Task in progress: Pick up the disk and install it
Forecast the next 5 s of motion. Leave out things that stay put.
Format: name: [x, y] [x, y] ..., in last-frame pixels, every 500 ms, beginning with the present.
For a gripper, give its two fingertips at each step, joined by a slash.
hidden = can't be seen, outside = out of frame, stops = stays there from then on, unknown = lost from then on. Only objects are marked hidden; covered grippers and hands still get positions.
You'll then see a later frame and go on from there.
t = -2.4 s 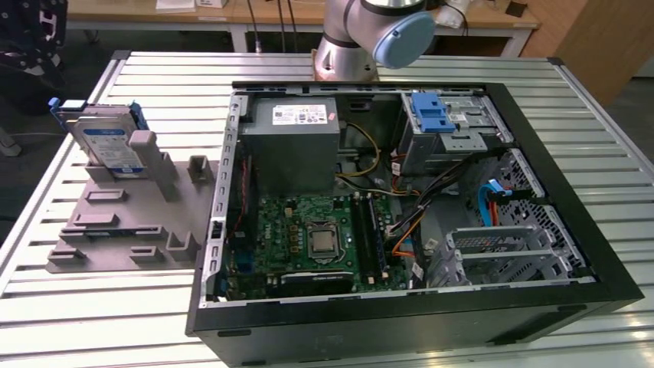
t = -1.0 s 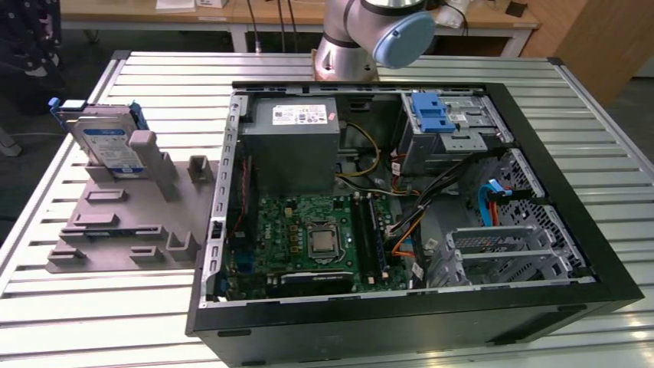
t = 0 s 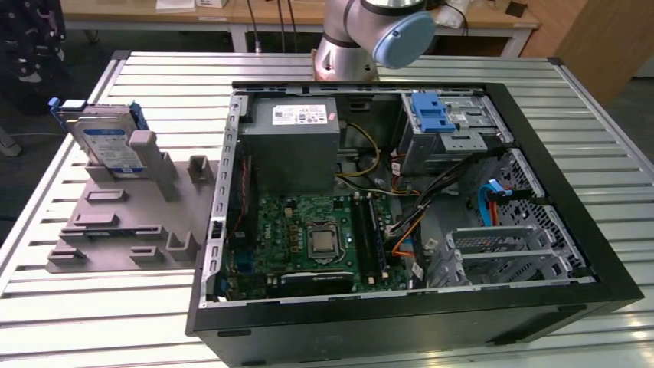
gripper: [64, 83]/[56, 92] [70, 79]/[52, 98] [74, 79]/[53, 105] [76, 84]/[56, 110] [79, 87]/[59, 113] [81, 91]/[62, 117] [83, 96]/[64, 121] [85, 105]/[71, 125] [86, 107]/[73, 126] stops

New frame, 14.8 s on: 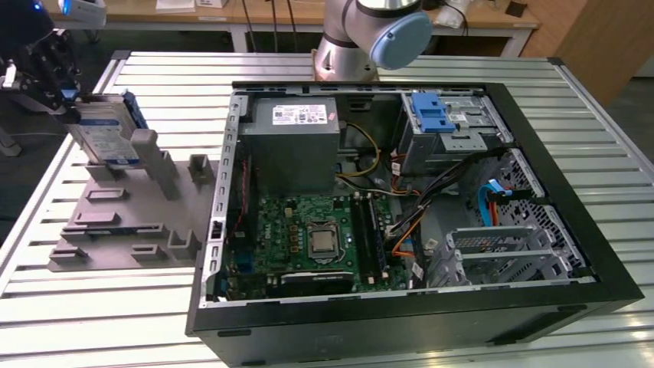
hard disk in blue caddy: [105, 130] [104, 129] [104, 127] [103, 126] [102, 124] [101, 122] [101, 121] [100, 119] stops
gripper: [82, 110]/[74, 122] [81, 108]/[73, 120] [80, 107]/[72, 119] [79, 106]/[71, 118] [78, 104]/[70, 116] [76, 101]/[68, 114] [75, 99]/[67, 112] [74, 98]/[66, 110] [73, 96]/[64, 108] stops

